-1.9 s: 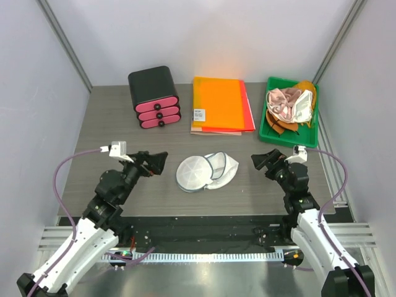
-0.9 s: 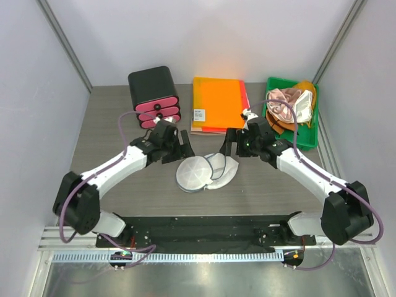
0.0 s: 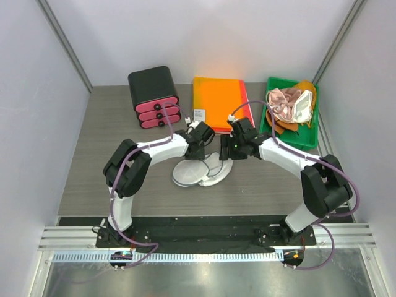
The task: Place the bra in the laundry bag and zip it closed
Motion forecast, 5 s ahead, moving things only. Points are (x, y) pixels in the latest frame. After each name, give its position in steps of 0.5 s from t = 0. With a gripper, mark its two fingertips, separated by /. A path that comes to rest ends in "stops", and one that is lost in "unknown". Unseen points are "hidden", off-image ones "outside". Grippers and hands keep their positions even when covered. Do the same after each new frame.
white mesh laundry bag: (202, 170) (205, 177) (218, 180) (230, 178) (244, 175) (248, 168) (252, 162) (245, 160) (237, 166) (234, 166) (233, 166)
robot's left gripper: (193, 158)/(199, 158) (204, 155)/(204, 155) (231, 150)/(231, 150) (248, 139)/(248, 139) (264, 140)/(264, 140) (269, 135)/(269, 135) (275, 132)/(275, 132) (266, 120)/(266, 120) (253, 144)/(253, 145) stops
robot's right gripper: (220, 159)/(232, 158) (226, 168)/(235, 168) (230, 178)/(243, 178) (239, 173)/(259, 177) (254, 171)/(268, 183) (255, 176)/(261, 185) (263, 180)/(263, 180) (263, 168)/(275, 183) (246, 171)/(254, 184) (253, 163)/(263, 172) (246, 177)/(253, 185)

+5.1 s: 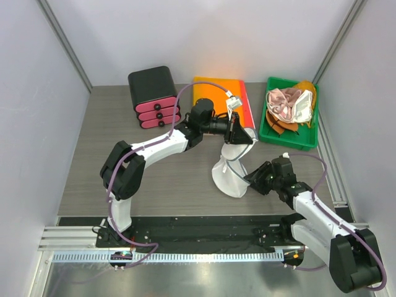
white mesh laundry bag: (233, 166) (233, 165) (240, 158) (248, 170) (238, 173) (238, 173) (240, 173) (241, 173) (246, 168) (242, 166) (234, 170)
robot's left gripper: (253, 141)/(253, 142) (253, 141)/(253, 141) (243, 122)/(243, 122) (211, 144)/(217, 145) (213, 149)/(224, 151) (226, 162)/(237, 163) (230, 164)/(243, 162) (238, 167)/(240, 167) (238, 155)/(239, 155) stops
robot's right gripper: (245, 178)/(250, 184) (248, 174)/(248, 174) (272, 154)/(272, 154) (275, 165)/(275, 165) (271, 173)/(271, 174) (268, 162)/(269, 163) (265, 163)/(266, 163) (265, 164)/(265, 165) (276, 159)/(276, 159) (274, 165)/(274, 166) (270, 165)/(275, 168)

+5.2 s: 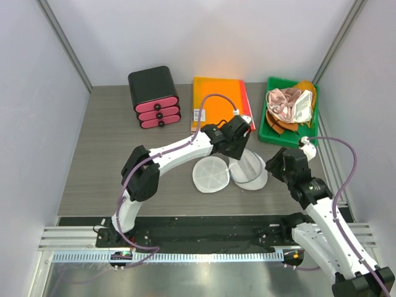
white satin bra: (302, 108) (302, 108) (302, 108) (302, 109) (303, 112) (304, 115) (306, 145) (307, 175) (304, 195) (303, 192) (301, 187)
robot's left gripper: (233, 154)/(240, 157) (215, 155)/(228, 159) (208, 172)/(219, 176) (211, 173)/(221, 177) (215, 175)/(224, 179) (218, 173)/(228, 177) (226, 170)/(237, 176) (246, 174)/(256, 178) (252, 173)/(261, 178) stops
robot's right gripper: (268, 162)/(278, 169) (277, 124)/(295, 138) (292, 103)/(303, 115) (299, 103)/(300, 104) (306, 91)/(306, 91) (321, 76)/(322, 77) (334, 104)/(334, 105) (318, 150)/(319, 150) (321, 167)/(321, 167) (310, 165)/(310, 165) (309, 155)/(318, 167)

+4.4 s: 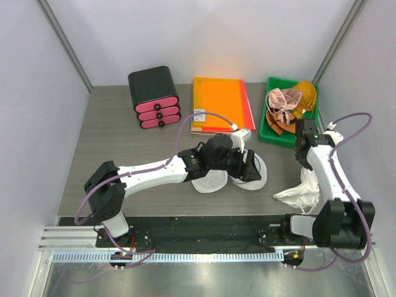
white satin bra: (303, 192) (301, 187) (299, 182) (298, 181) (296, 181) (296, 181) (296, 179) (295, 175) (292, 165) (292, 142) (286, 109)
robot's left gripper: (251, 172)/(261, 177) (251, 173)/(262, 180) (277, 171)/(289, 181) (276, 172)/(289, 182) (273, 174)/(286, 185) (271, 176)/(284, 186) (280, 167)/(292, 179) (274, 156)/(287, 168) (261, 139)/(276, 149) (265, 137)/(278, 148) (246, 115)/(263, 126)
robot's right gripper: (308, 166)/(309, 166) (309, 157)/(316, 166) (319, 149)/(329, 167) (313, 157)/(324, 176) (309, 162)/(319, 180) (313, 164)/(323, 183) (307, 165)/(311, 176) (310, 163)/(310, 163) (299, 156)/(299, 156) (305, 138)/(305, 138) (306, 86)/(307, 86)

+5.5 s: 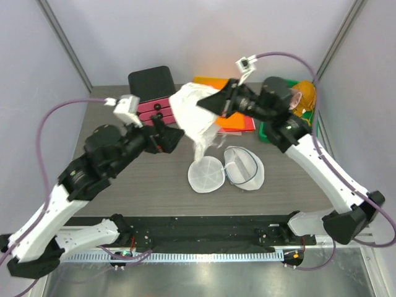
white satin bra: (196, 116) (155, 167) (154, 177) (158, 170) (157, 168) (156, 168) (154, 167) (154, 166) (156, 174) (161, 175) (164, 174)
robot's left gripper: (162, 128)/(183, 130) (102, 155)/(122, 151) (124, 159)/(147, 152) (125, 156)/(139, 143) (126, 166)/(135, 154) (131, 158)/(135, 153) (130, 150)/(130, 150) (131, 150)/(131, 150) (140, 155)/(140, 155) (145, 162)/(145, 162) (154, 163)/(160, 162)
robot's right gripper: (199, 102)/(199, 102) (156, 152)/(156, 151) (145, 158)/(145, 158) (152, 150)/(152, 150) (148, 153)/(148, 153) (147, 152)/(147, 152) (148, 155)/(159, 152) (161, 169)/(164, 168) (148, 183)/(148, 183) (154, 179)/(156, 179) (173, 161)/(177, 162)

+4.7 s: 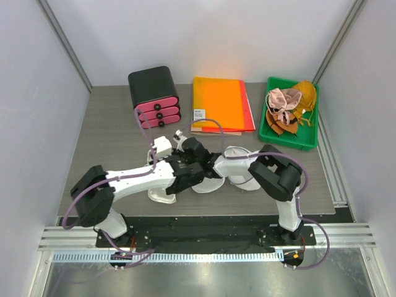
white satin bra: (163, 176) (164, 173) (165, 171) (165, 171) (164, 171) (163, 171) (158, 172) (152, 173) (149, 172) (149, 168) (156, 158)
robot's left gripper: (152, 160)/(153, 160) (147, 167)/(154, 165) (147, 165)/(162, 161) (139, 149)/(152, 142) (146, 155)/(159, 148) (150, 149)/(151, 149) (133, 149)/(133, 149) (125, 152)/(125, 152) (123, 153)/(124, 153) (125, 153)/(125, 152) (137, 152)/(138, 152)
robot's right gripper: (159, 173)/(163, 173) (178, 160)/(182, 160) (181, 164)/(187, 164) (181, 163)/(187, 162) (183, 171)/(188, 170) (176, 185)/(182, 182) (173, 190)/(180, 189) (166, 191)/(179, 194) (165, 191)/(176, 196) (168, 185)/(168, 186) (175, 149)/(175, 149)

